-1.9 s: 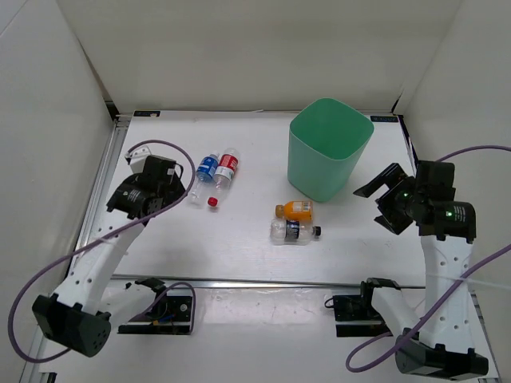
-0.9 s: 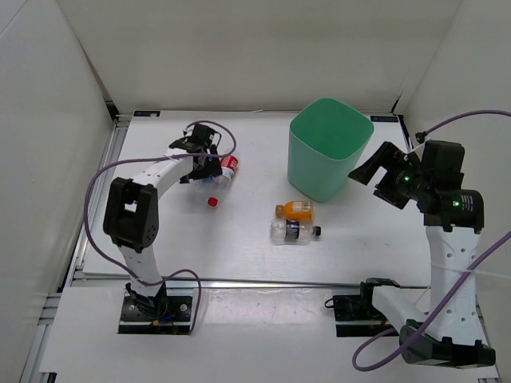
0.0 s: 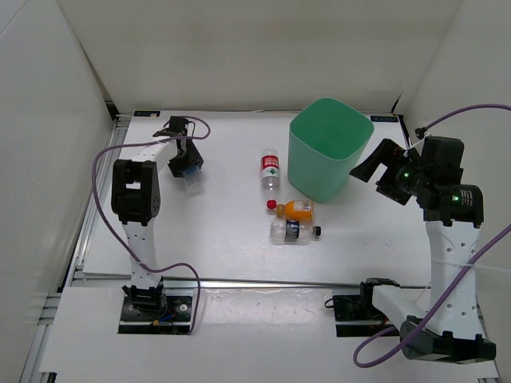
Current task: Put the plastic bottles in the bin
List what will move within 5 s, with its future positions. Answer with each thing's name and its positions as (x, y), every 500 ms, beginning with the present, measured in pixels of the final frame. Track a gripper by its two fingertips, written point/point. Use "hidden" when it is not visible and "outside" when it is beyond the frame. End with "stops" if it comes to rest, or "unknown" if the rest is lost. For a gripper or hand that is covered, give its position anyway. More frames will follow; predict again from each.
blue-label clear bottle: (189, 171) (192, 96) (267, 83) (323, 83) (335, 97) hidden (323, 140) (327, 141) (328, 142) (328, 142) hidden
red-label clear bottle: (271, 177) (260, 178) (256, 179) (252, 180) (244, 180) (233, 181) (221, 183) (211, 182) (224, 127) (251, 94) (295, 114)
robot's left gripper: (184, 176)/(199, 168) (191, 103)/(206, 92) (272, 66)/(287, 57) (330, 89)/(347, 87) (329, 99)/(351, 99) (243, 86)/(269, 82) (211, 159)/(234, 155) (206, 191)/(228, 186) (214, 176)/(228, 172) (262, 54)/(278, 50) (318, 101)/(335, 104)
robot's right gripper: (353, 171)/(378, 187) (354, 171)/(379, 188) (362, 179)/(385, 199) (370, 187)/(393, 208) (372, 187)/(396, 208) (370, 190)/(394, 210) (368, 192)/(393, 211) (368, 193)/(393, 213) (368, 195)/(393, 214) (367, 197)/(391, 217) (366, 200)/(391, 220)

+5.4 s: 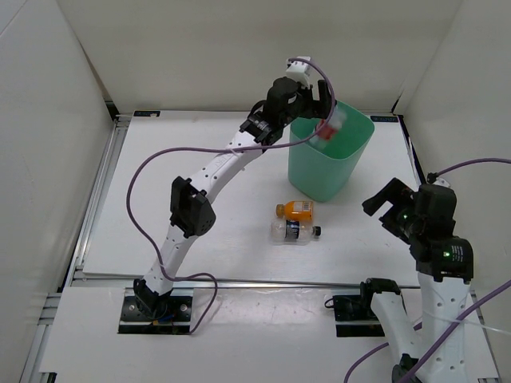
red-label clear bottle: (329, 129) (336, 154) stops
black-capped clear bottle: (295, 231) (295, 231) (295, 231) hidden hidden (295, 234) (292, 239) (287, 236) hidden (339, 114) hidden
robot's left gripper: (311, 98)/(335, 102) (258, 109)/(287, 111) (185, 151)/(215, 147) (179, 163)/(208, 159) (178, 166)/(207, 162) (171, 164)/(200, 159) (171, 163)/(200, 158) (171, 164)/(200, 160) (164, 166)/(194, 161) (159, 171)/(188, 166) (154, 175)/(183, 168)
robot's right gripper: (365, 202)/(391, 221) (354, 204)/(381, 216) (306, 238)/(332, 223) (294, 245)/(309, 220) (284, 243)/(296, 218) (285, 242)/(296, 222) (282, 244)/(292, 228) (281, 250)/(289, 238) (262, 171)/(276, 159) (333, 93)/(354, 91) (318, 102)/(351, 95)

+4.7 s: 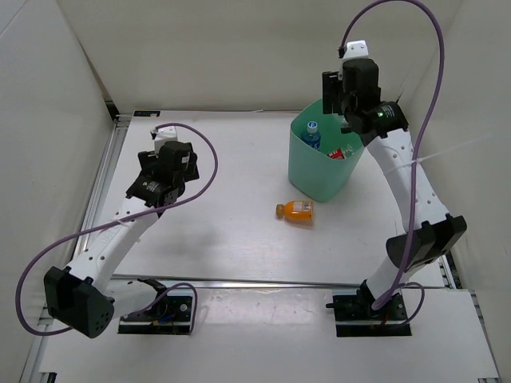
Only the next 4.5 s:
orange juice bottle: (295, 211) (295, 211) (295, 211) (295, 211) (295, 211) (295, 219) (268, 168) (302, 117) (327, 120) (328, 141)
robot's left gripper: (157, 172)/(186, 166) (153, 179)/(181, 172) (157, 185)/(185, 179) (157, 196)/(185, 190) (155, 200)/(183, 194) (154, 202)/(181, 195) stops
robot's right gripper: (331, 99)/(358, 96) (280, 131)/(306, 110) (284, 213)/(297, 189) (285, 206)/(300, 184) (284, 217)/(300, 197) (289, 228)/(301, 215) (264, 200)/(277, 187) (314, 94)/(337, 90) (322, 109)/(354, 110) (351, 126)/(379, 142)

